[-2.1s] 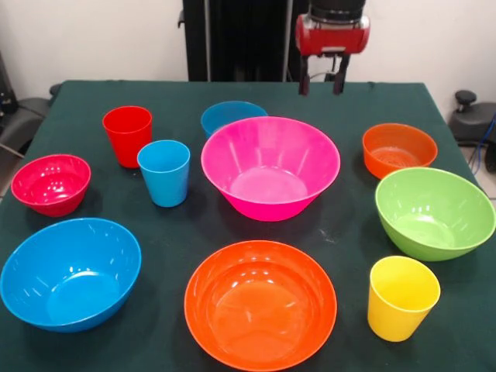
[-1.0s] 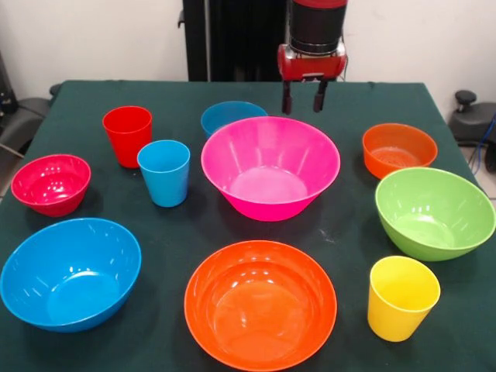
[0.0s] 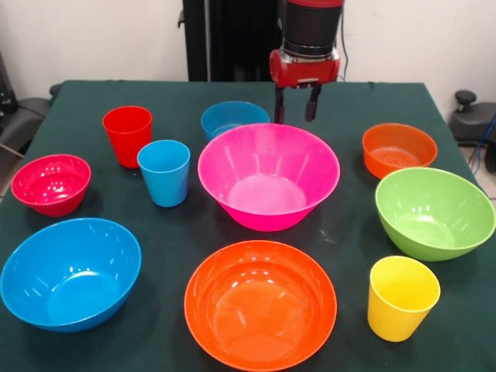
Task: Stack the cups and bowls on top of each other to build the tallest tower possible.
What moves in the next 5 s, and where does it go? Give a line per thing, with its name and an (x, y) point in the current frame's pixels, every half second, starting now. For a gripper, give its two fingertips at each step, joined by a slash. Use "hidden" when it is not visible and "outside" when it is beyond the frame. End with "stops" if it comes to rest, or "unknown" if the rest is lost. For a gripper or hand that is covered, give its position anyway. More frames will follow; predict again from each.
gripper: (309, 121)/(287, 123) (305, 125)/(283, 128) (304, 110)/(280, 111) (302, 98)/(276, 99) (302, 109)/(278, 111) (307, 117)/(283, 120) (310, 131)/(288, 135) (323, 143)/(303, 147) (322, 157)/(303, 162) (309, 173)/(290, 178) (301, 178)/(282, 183)

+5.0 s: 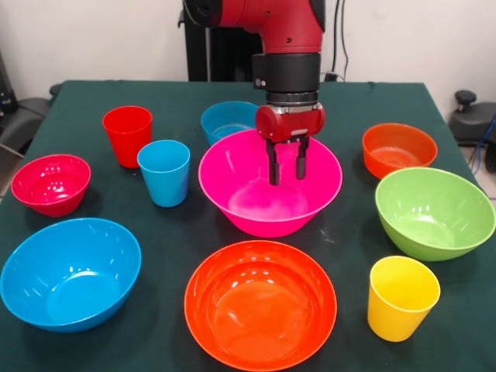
large pink bowl: (270, 182) (270, 182) (270, 182) (270, 182) (270, 182) (270, 182) (270, 182) (270, 182) (272, 181) (282, 176) (293, 163)
gripper: (301, 178)/(282, 183) (295, 177)/(275, 182) (300, 169)/(278, 172) (308, 158)/(286, 161) (325, 148)/(305, 151) (340, 143)/(320, 146) (340, 141)/(321, 145) (340, 144)/(320, 148) (337, 147)/(318, 152) (334, 151)/(315, 156) (334, 154)/(313, 160)

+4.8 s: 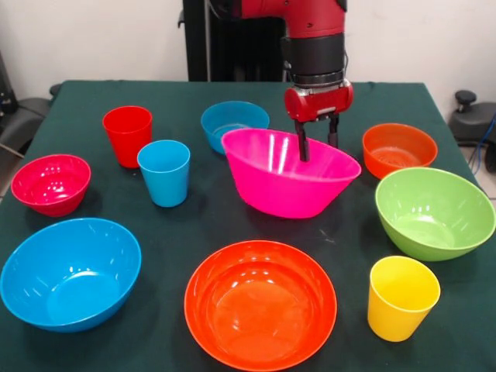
large pink bowl: (289, 172) (300, 150) (303, 141) (305, 146) (300, 150) (281, 159) (276, 161) (276, 161) (276, 161) (276, 161) (268, 160)
gripper: (333, 153)/(313, 159) (339, 154)/(319, 161) (352, 149)/(331, 156) (353, 149)/(332, 156) (353, 149)/(332, 156) (352, 146)/(331, 153) (345, 141)/(323, 147) (341, 140)/(319, 146) (336, 140)/(314, 146) (324, 146)/(303, 152) (315, 154)/(303, 157)

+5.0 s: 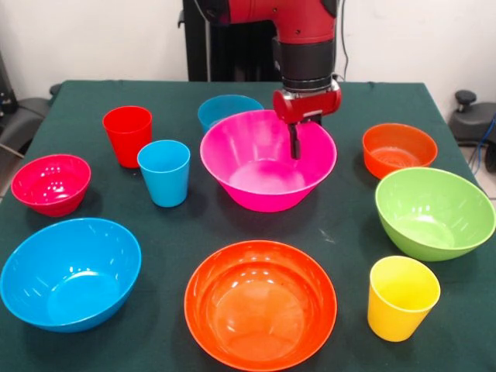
large pink bowl: (268, 160) (261, 160) (258, 160) (256, 159) (255, 159) (258, 162) stops
gripper: (315, 154)/(303, 157) (312, 153)/(306, 155) (306, 152)/(305, 152) (304, 150)/(302, 151) (303, 149)/(302, 149) (312, 147)/(290, 151) (311, 144)/(289, 148) (311, 132)/(289, 135) (307, 112)/(283, 115) (302, 97)/(277, 98) (282, 92)/(257, 93)

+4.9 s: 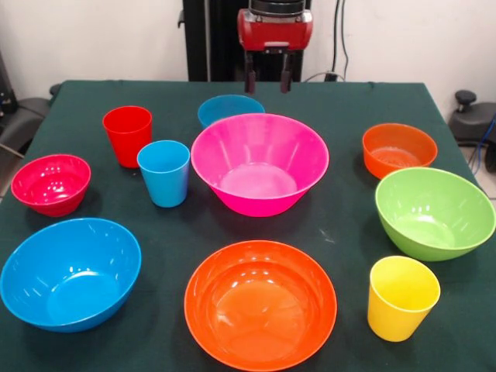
gripper: (284, 92)/(258, 93) (278, 90)/(253, 91) (280, 87)/(255, 88) (281, 87)/(255, 88) (259, 89)/(234, 90) (221, 89)/(195, 90) (197, 95)/(169, 99) (199, 113)/(169, 120) (168, 114)/(136, 120) (136, 98)/(104, 102) (134, 95)/(102, 99)

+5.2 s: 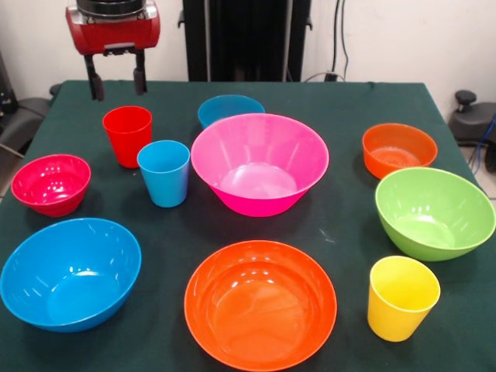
red cup: (129, 136) (129, 136) (129, 136) (129, 136) (129, 136) (129, 136) (129, 136) (129, 136) (124, 133) (119, 126) (124, 125)
gripper: (140, 95)/(109, 99) (144, 93)/(114, 98) (147, 99)/(118, 104) (157, 107)/(129, 113) (167, 113)/(140, 120) (177, 120)/(151, 127) (170, 118)/(145, 125) (156, 113)/(131, 118) (149, 107)/(125, 112) (158, 109)/(136, 114) (160, 115)/(137, 120)

